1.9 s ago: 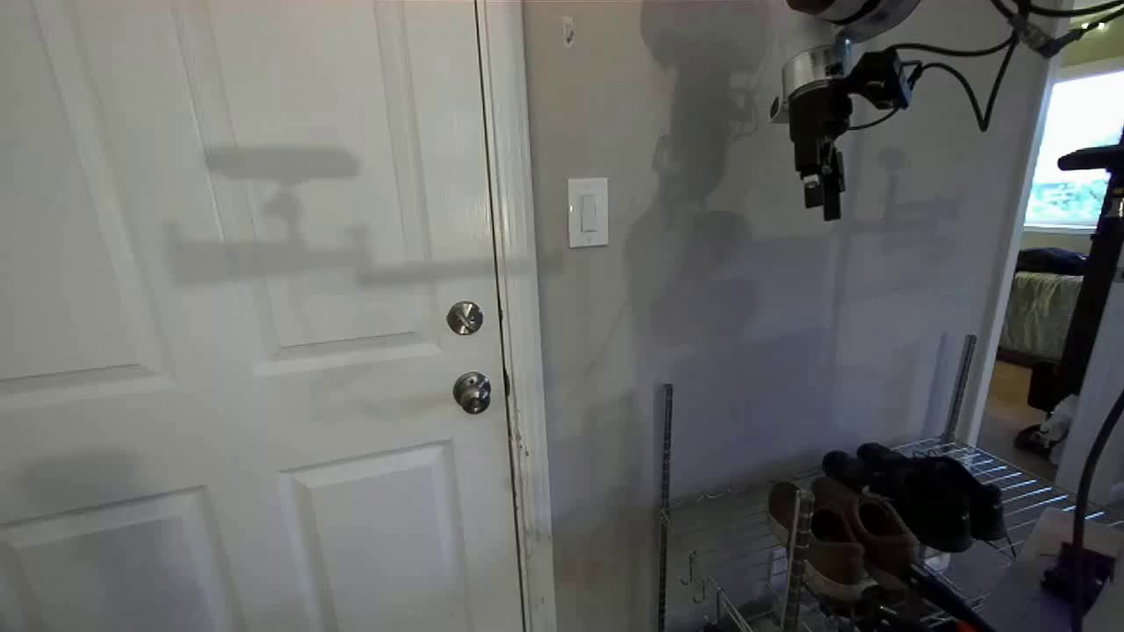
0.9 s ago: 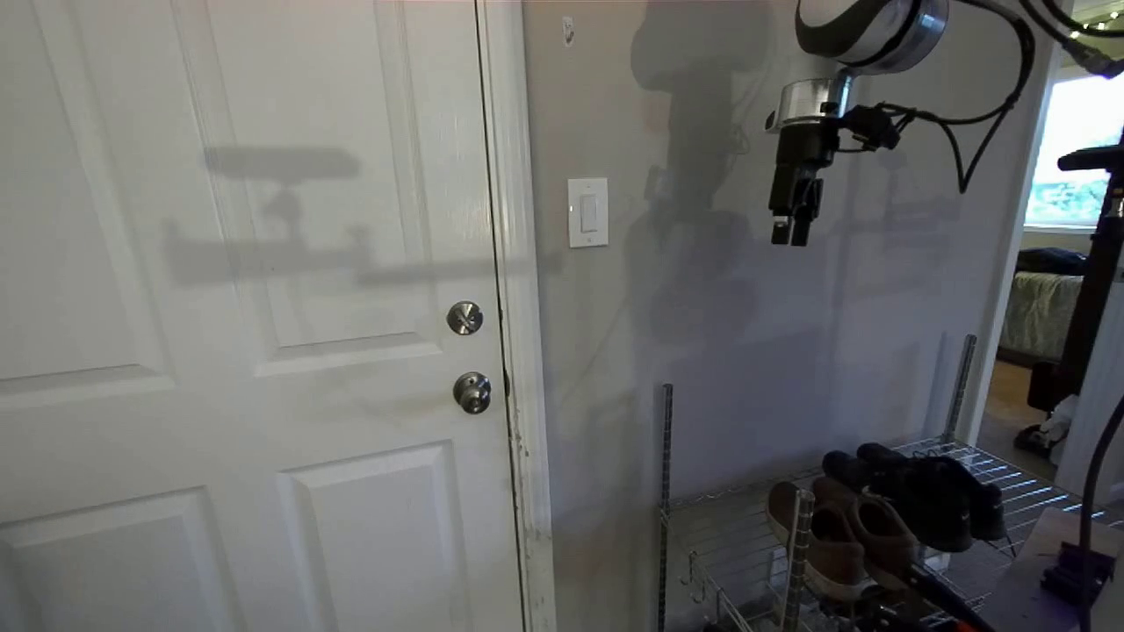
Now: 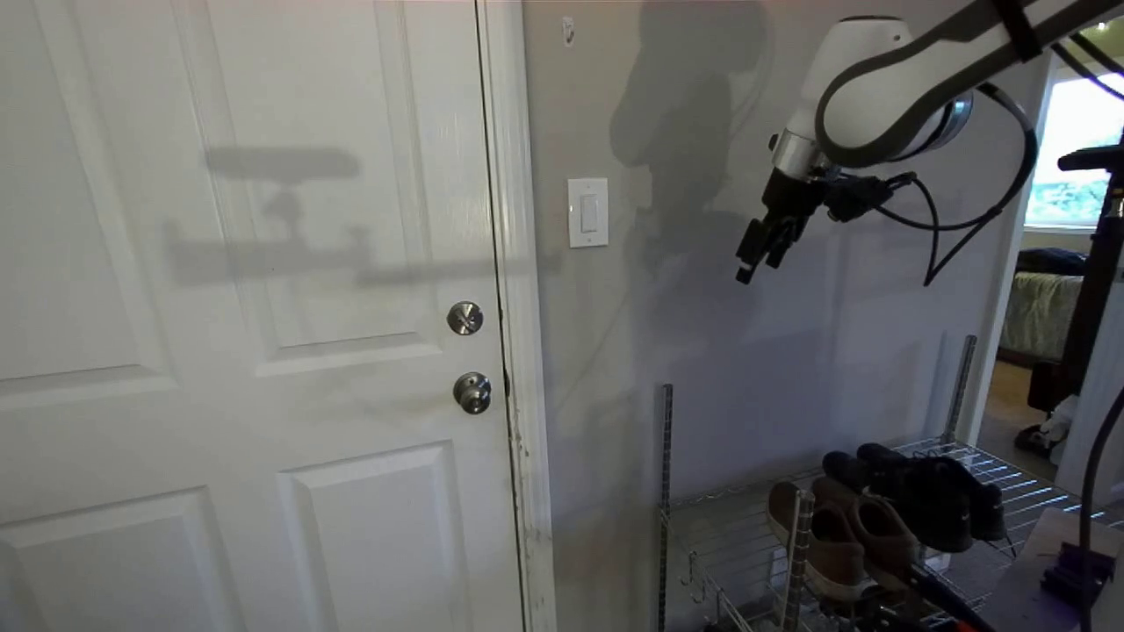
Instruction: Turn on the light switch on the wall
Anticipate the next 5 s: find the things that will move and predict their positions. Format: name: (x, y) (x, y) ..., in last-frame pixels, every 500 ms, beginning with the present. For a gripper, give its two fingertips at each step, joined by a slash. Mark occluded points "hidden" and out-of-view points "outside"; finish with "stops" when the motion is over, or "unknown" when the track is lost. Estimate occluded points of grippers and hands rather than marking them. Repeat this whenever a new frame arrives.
gripper: (772, 266)/(744, 281) (786, 264)/(752, 285) (792, 269)/(758, 290) (793, 267)/(759, 289) (780, 273)/(740, 295) (749, 269)/(704, 286) (727, 252)/(678, 263) (692, 232)/(643, 243) (677, 222)/(627, 232) (676, 221)/(627, 232) (648, 244)/(597, 246)

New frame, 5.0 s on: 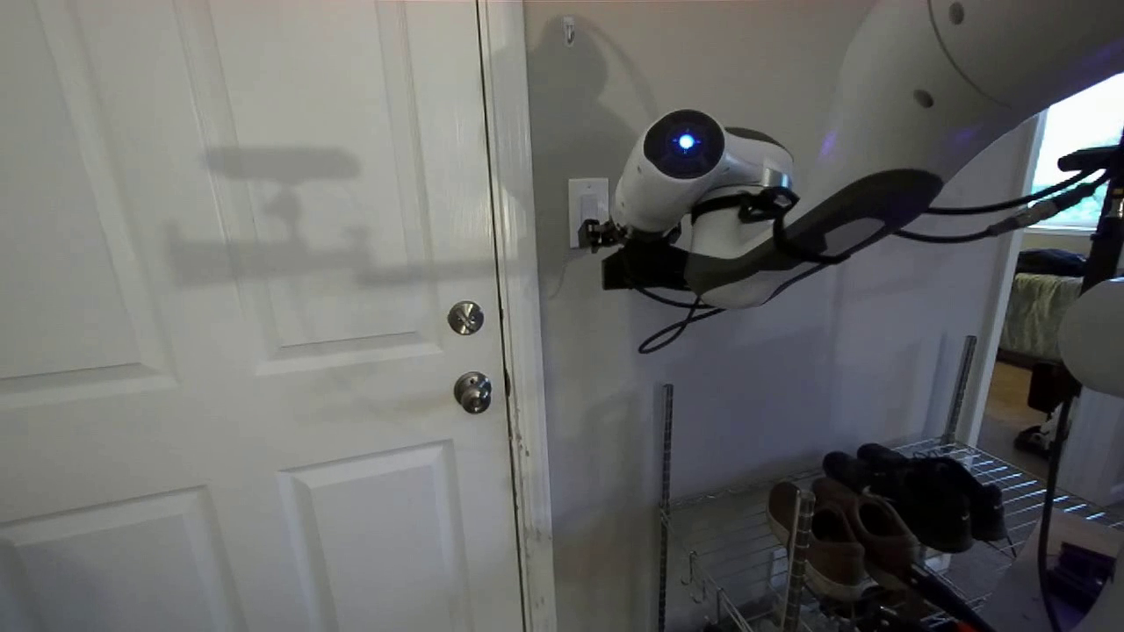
gripper: (648, 244)/(597, 246) (637, 233)/(587, 227) (638, 216)/(589, 211) (638, 209)/(590, 202) (629, 202)/(583, 195) (633, 201)/(587, 193) (638, 206)/(592, 196) (643, 207)/(596, 196) (650, 204)/(604, 193) (640, 206)/(595, 196) (638, 200)/(594, 191)

